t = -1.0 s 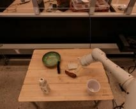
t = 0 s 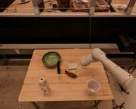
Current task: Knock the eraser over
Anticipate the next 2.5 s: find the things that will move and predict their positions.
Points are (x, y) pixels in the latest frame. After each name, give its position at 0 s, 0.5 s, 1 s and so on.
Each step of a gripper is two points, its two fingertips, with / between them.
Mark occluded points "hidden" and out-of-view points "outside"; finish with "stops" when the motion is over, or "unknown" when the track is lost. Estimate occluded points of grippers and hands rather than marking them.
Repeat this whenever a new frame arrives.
black eraser: (59, 67) (59, 67) (59, 67) (59, 67) (59, 67) (52, 71)
robot's right gripper: (75, 71)/(75, 59) (75, 71)/(75, 59) (75, 71)/(75, 59) (74, 66)/(74, 60) (67, 59)/(67, 58) (53, 67)/(53, 67)

